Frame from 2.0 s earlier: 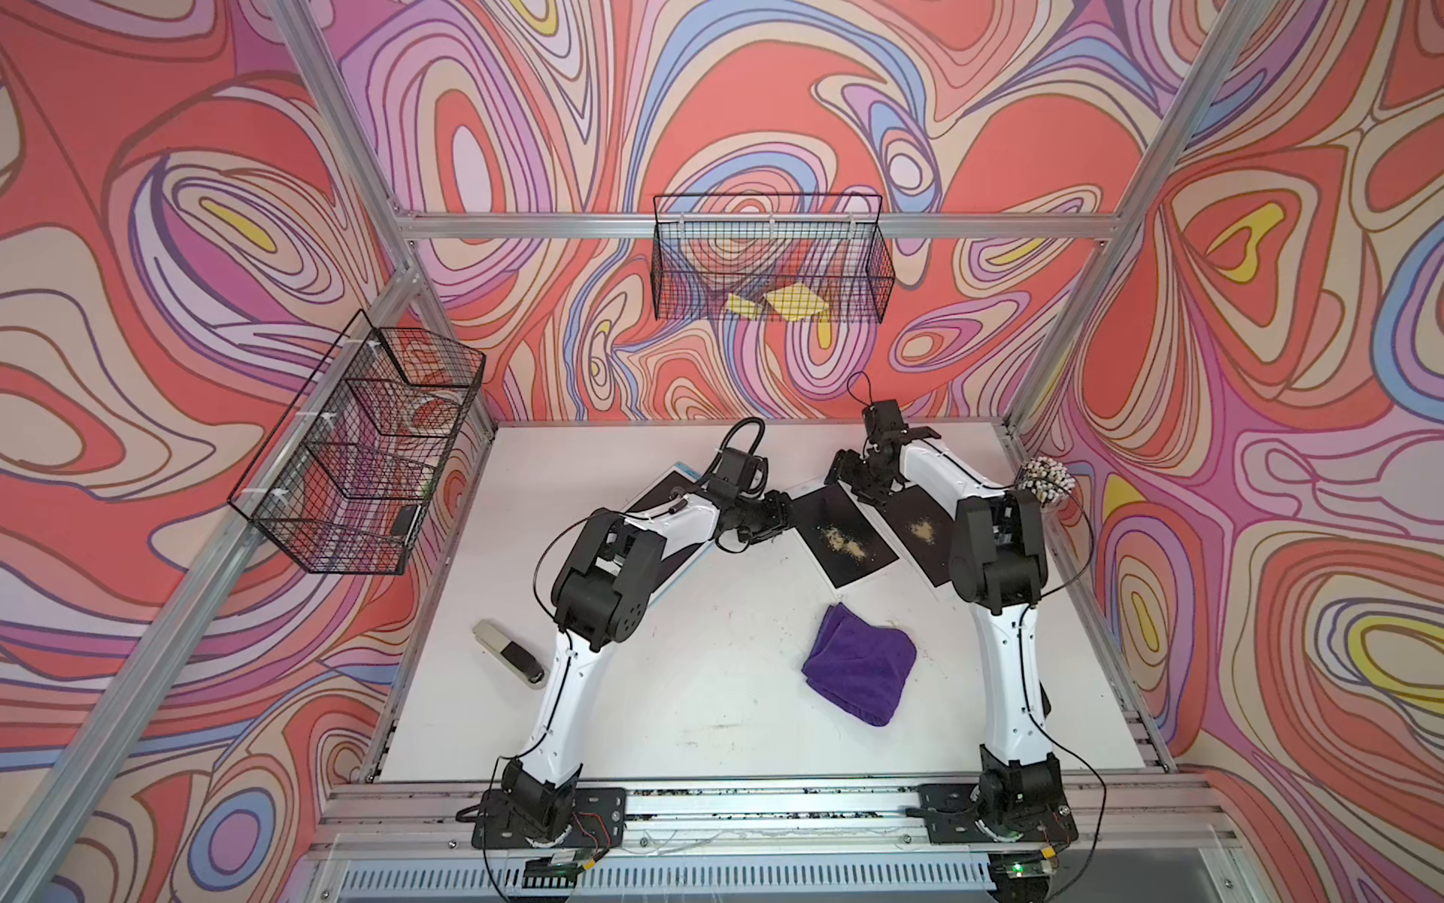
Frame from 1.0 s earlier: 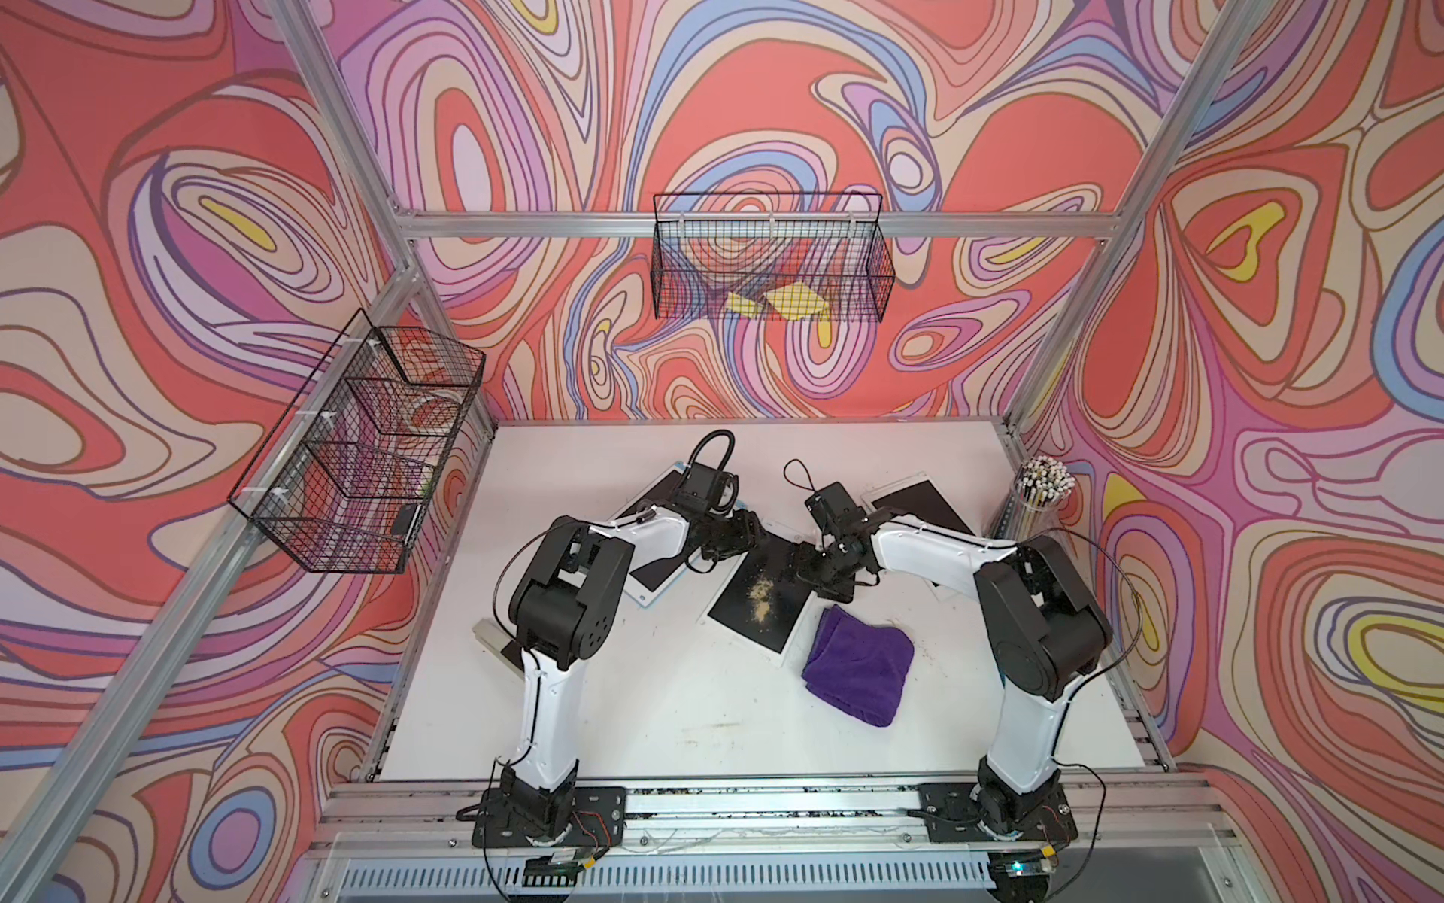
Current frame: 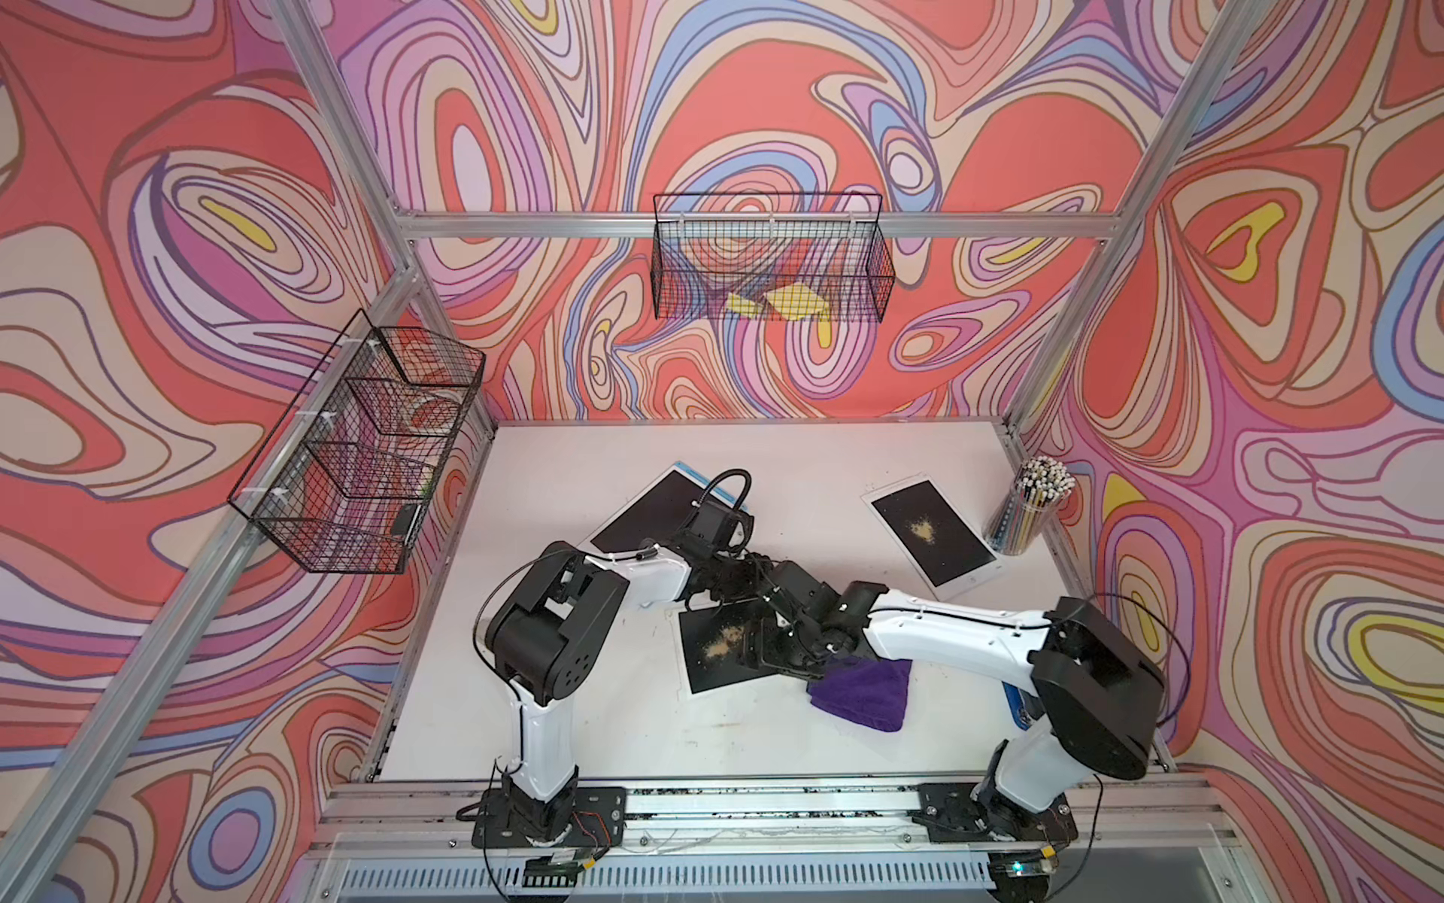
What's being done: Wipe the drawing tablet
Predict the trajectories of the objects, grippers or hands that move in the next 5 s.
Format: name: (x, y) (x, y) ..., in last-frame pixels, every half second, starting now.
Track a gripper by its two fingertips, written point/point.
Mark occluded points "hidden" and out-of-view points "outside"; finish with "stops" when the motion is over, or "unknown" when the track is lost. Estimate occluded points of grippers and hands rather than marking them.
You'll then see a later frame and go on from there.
purple cloth: (862, 682) (868, 686) (871, 691) (869, 689) (888, 710) (842, 657) (799, 607) stops
robot's left gripper: (761, 591)/(785, 587) (766, 608)/(790, 605) (712, 564)/(736, 557) (686, 631)/(713, 622) (676, 643)/(704, 634) (667, 660)/(688, 654) (663, 649)/(677, 646) (661, 643)/(686, 638) (660, 631)/(677, 628) (669, 633)/(685, 630) (674, 634)/(690, 632)
robot's right gripper: (738, 659)/(779, 668) (815, 624)/(869, 636) (846, 689)/(905, 696) (846, 695)/(891, 703) (890, 718)/(895, 719) (837, 623)/(844, 623) (804, 608)/(810, 607) stops

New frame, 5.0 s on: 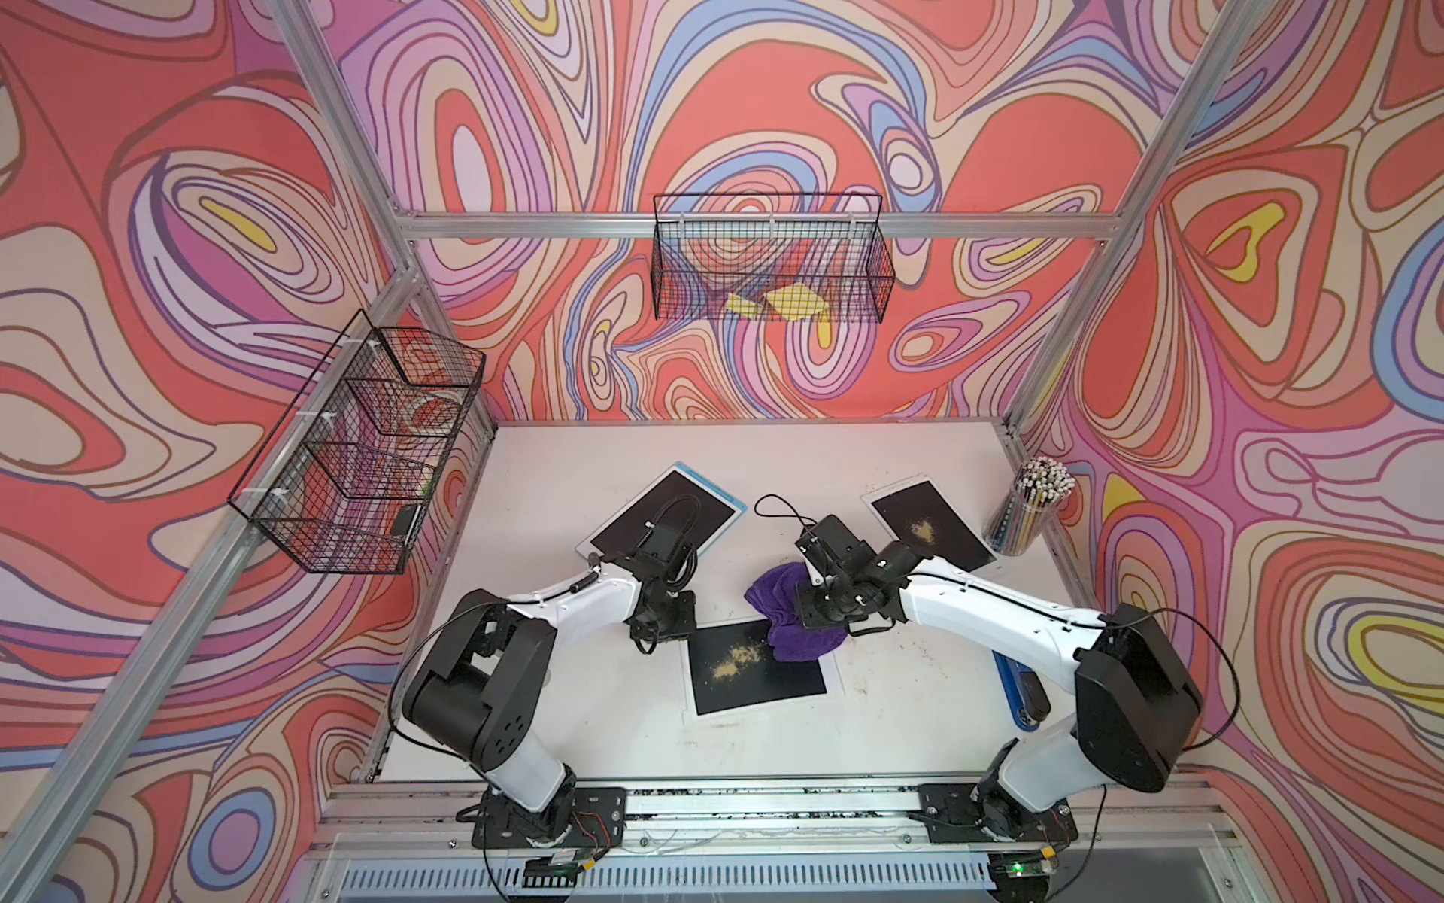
white-framed drawing tablet: (756, 664) (756, 664) (756, 664) (757, 662) (793, 656) (807, 654) (791, 655) (778, 657) (778, 657) (778, 657) (797, 655)
purple cloth: (794, 612) (742, 632) (723, 660) (718, 670) (754, 660) (765, 653) (748, 654) (733, 655) (733, 655) (736, 655) (797, 650)
robot's right gripper: (799, 614)/(805, 613) (743, 634)/(749, 632) (711, 665)/(717, 663) (712, 666)/(718, 664) (748, 658)/(754, 657) (767, 650)/(773, 649) (725, 657)/(731, 656) (733, 656)/(739, 655) (733, 656)/(739, 655) (735, 654)/(741, 653) (802, 651)/(807, 651)

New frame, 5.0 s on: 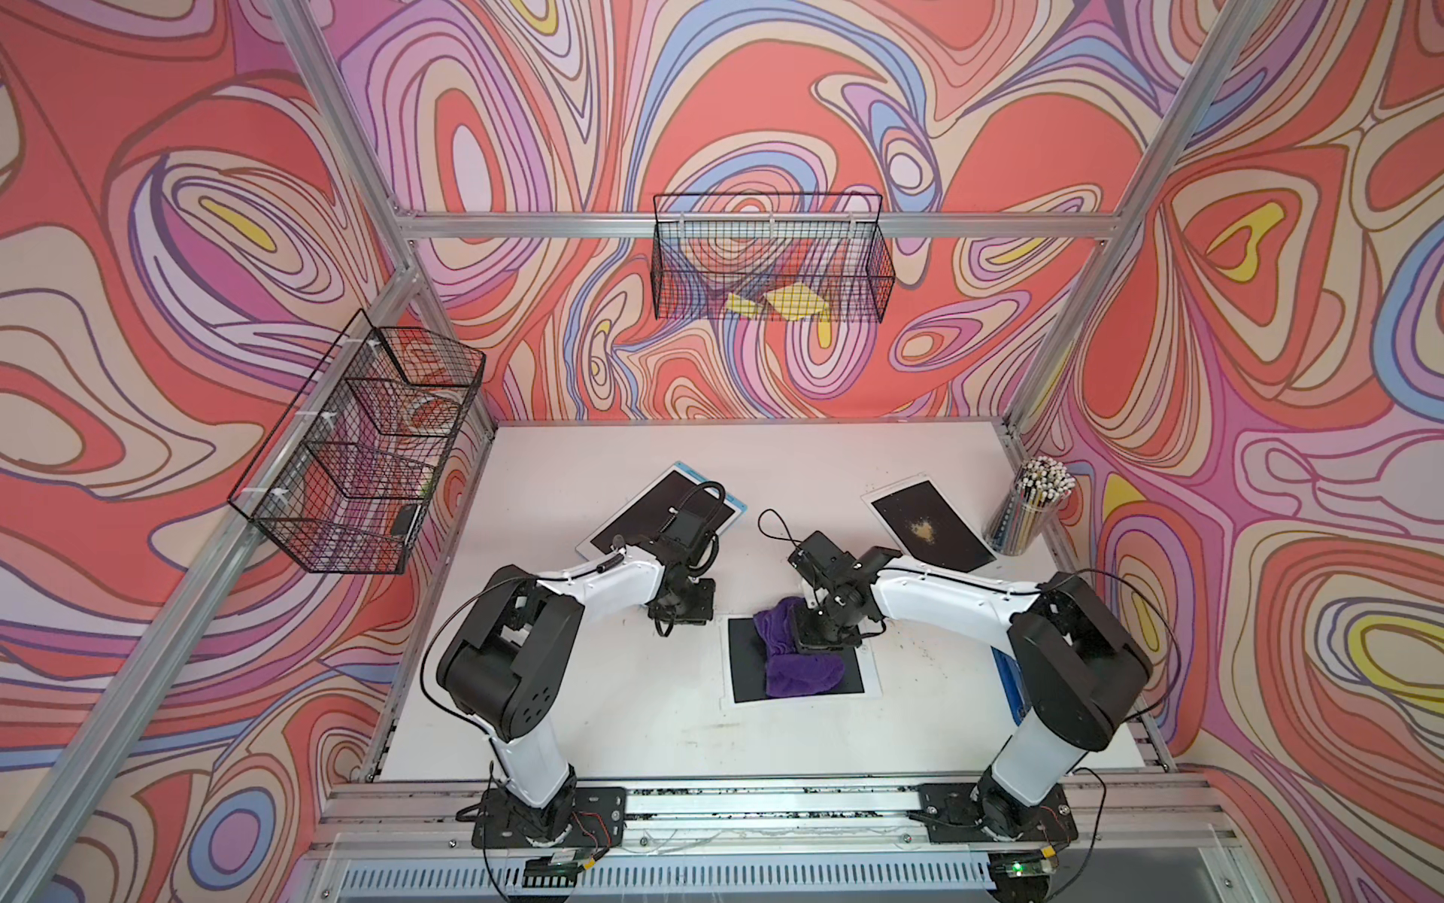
white-framed drawing tablet: (797, 655) (783, 657) (769, 660) stops
purple cloth: (797, 650) (776, 653) (756, 655) (740, 657) (740, 657) (747, 657) (797, 654) (862, 634) (781, 643) (745, 662) (818, 624)
robot's left gripper: (690, 617)/(705, 618) (693, 618)/(711, 618) (695, 653)/(715, 647) (681, 667)/(696, 663) (683, 666)/(684, 666) stops
robot's right gripper: (802, 651)/(808, 651) (838, 659)/(844, 660) (757, 663)/(763, 664) (743, 660)/(748, 661) (741, 660)/(747, 661) (744, 660)/(749, 660) (812, 656)/(818, 657) (877, 618)/(883, 620) (758, 648)/(764, 648) (729, 665)/(735, 664) (867, 643)/(873, 645)

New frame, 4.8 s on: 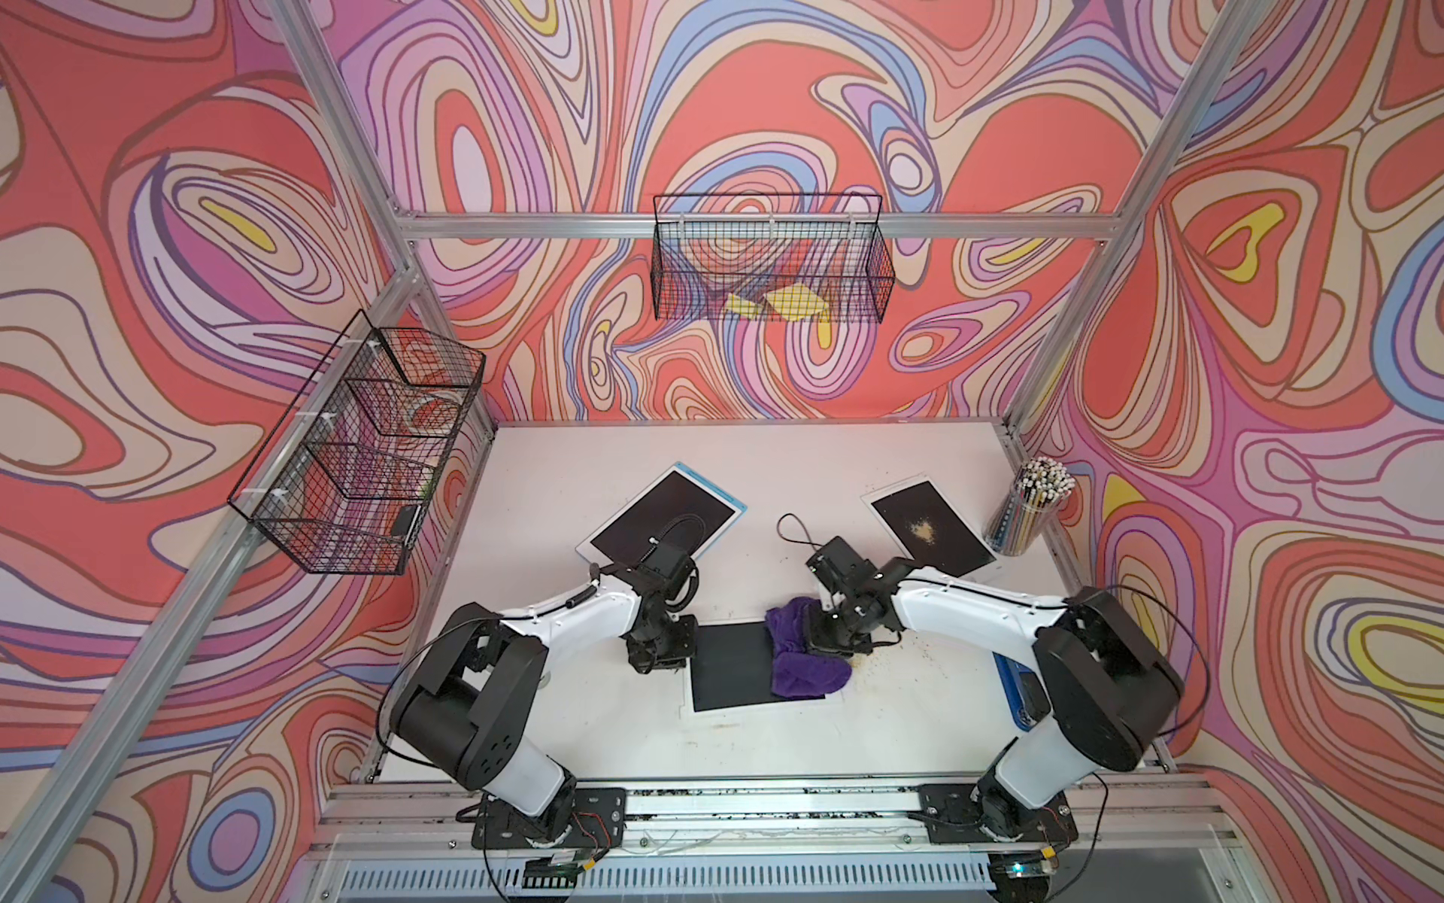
purple cloth: (805, 650) (837, 585) (745, 650) (733, 777) (839, 600) (805, 598) (781, 639) (768, 668) (759, 684) (752, 684) (744, 684)
robot's right gripper: (812, 651)/(818, 651) (837, 589)/(842, 591) (747, 652)/(752, 653) (741, 774)/(746, 773) (844, 596)/(851, 595) (814, 602)/(817, 599) (780, 678)/(799, 653) (728, 685)/(770, 652) (747, 683)/(795, 661) (760, 685)/(803, 683) (742, 678)/(773, 679)

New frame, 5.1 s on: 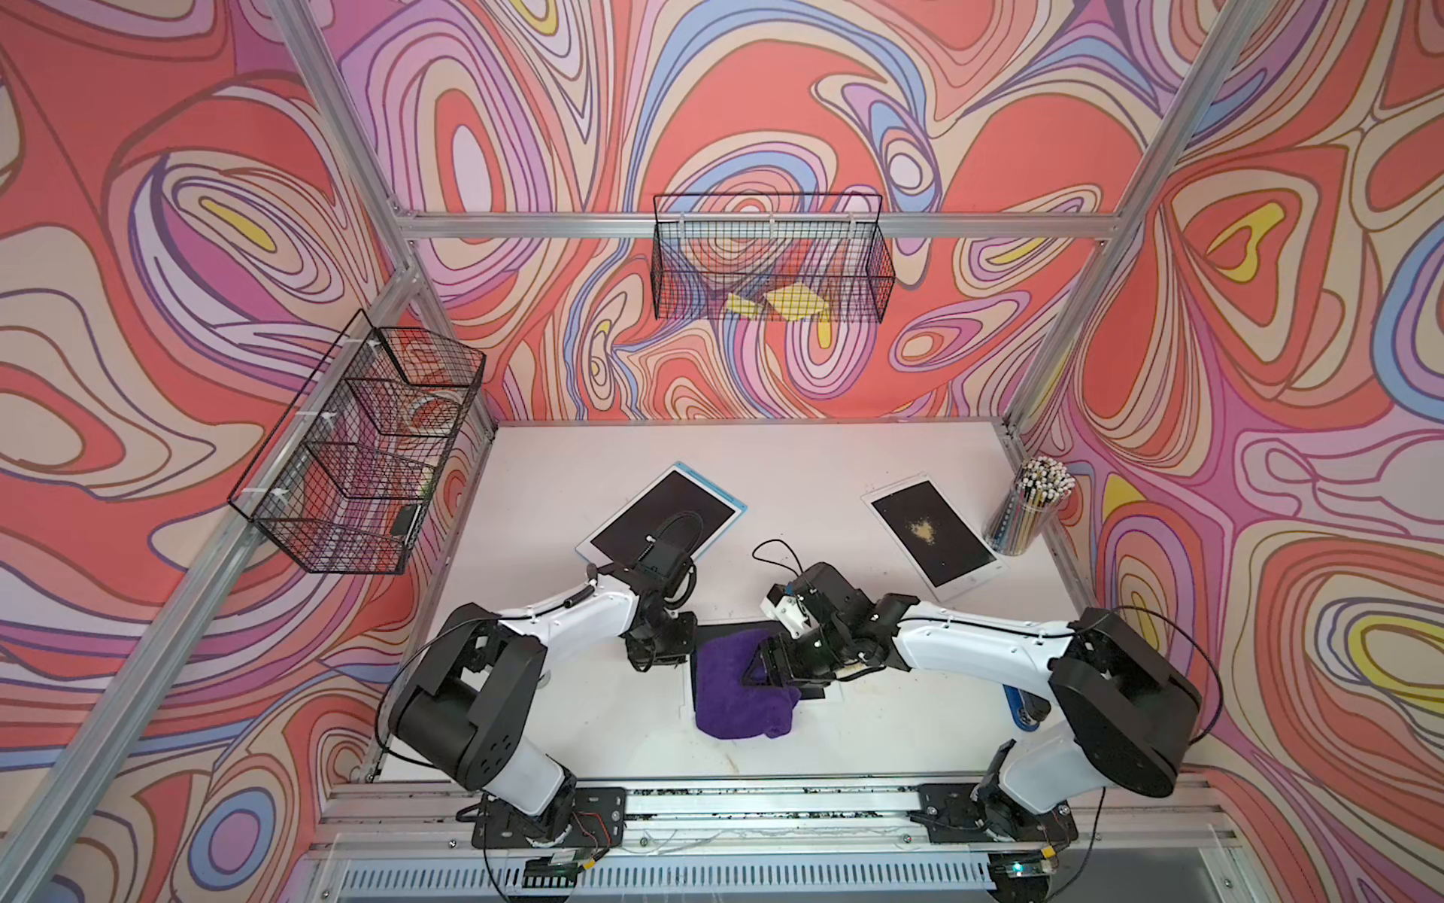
purple cloth: (742, 684) (740, 675) (749, 659) (793, 626) (773, 651) (752, 664) (754, 679) (743, 673) (753, 661) (831, 642) (807, 655)
robot's right gripper: (744, 684)/(775, 684) (730, 702)/(755, 698) (785, 638)/(788, 638) (775, 619)/(778, 617) (805, 615)/(807, 613) (760, 675)/(774, 656) (745, 692)/(783, 651) (741, 668)/(744, 665) (707, 675)/(711, 672) (835, 643)/(839, 643) (795, 622)/(799, 622)

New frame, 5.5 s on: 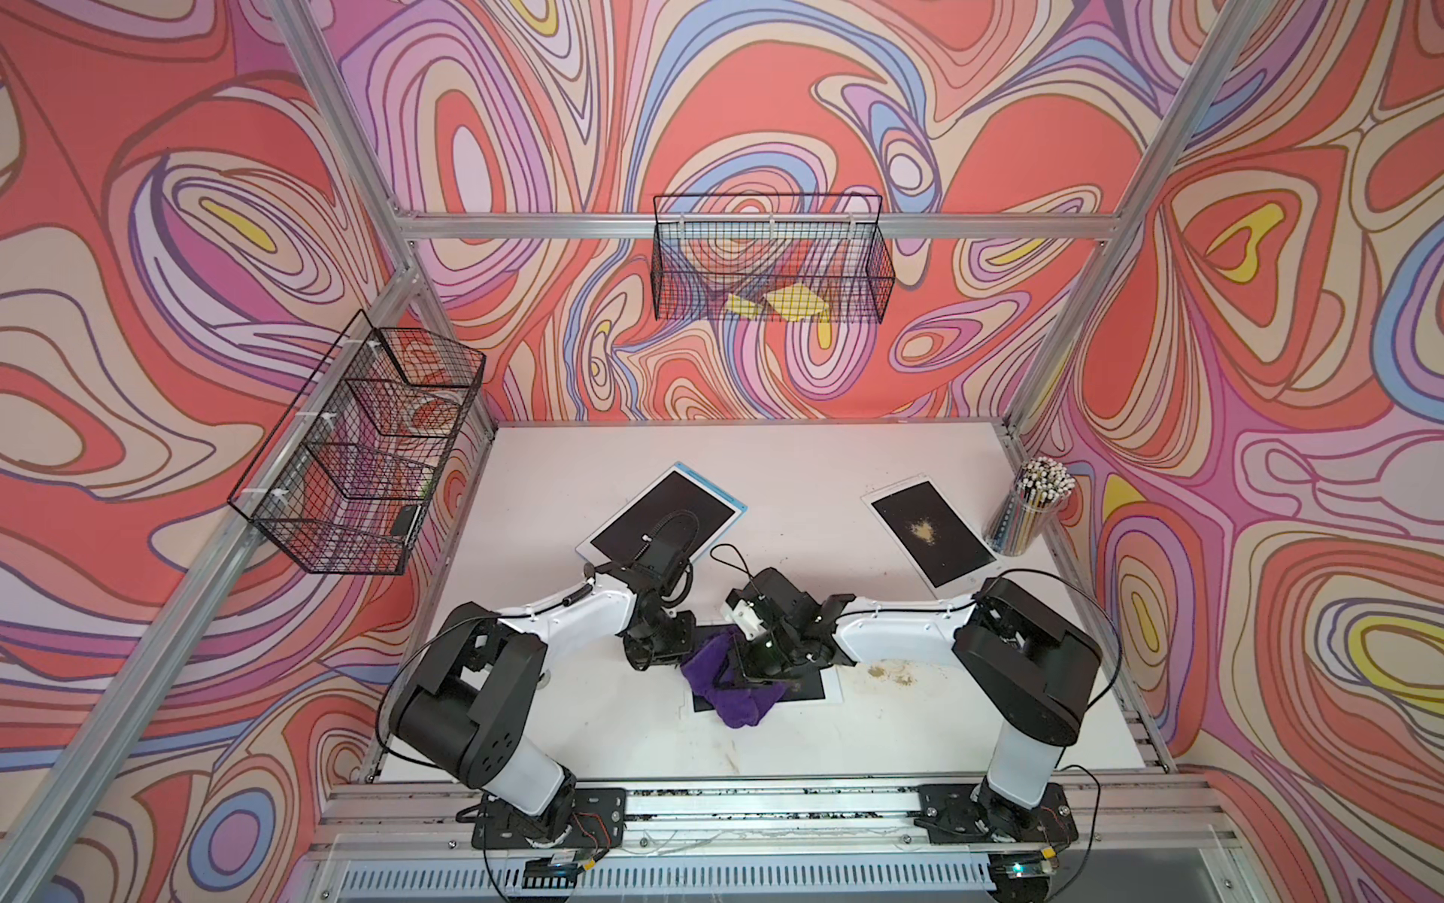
purple cloth: (731, 675) (824, 633) (897, 597) (880, 599) (852, 606) (824, 613) (770, 653) (753, 678) (794, 661) (894, 619) (923, 639)
robot's right gripper: (717, 684)/(721, 685) (831, 644)/(835, 646) (899, 562)/(903, 563) (878, 563)/(882, 564) (907, 534)/(912, 535) (818, 605)/(823, 604) (752, 658)/(756, 656) (696, 708)/(700, 707) (782, 661)/(786, 662) (908, 611)/(913, 614) (895, 621)/(949, 631)

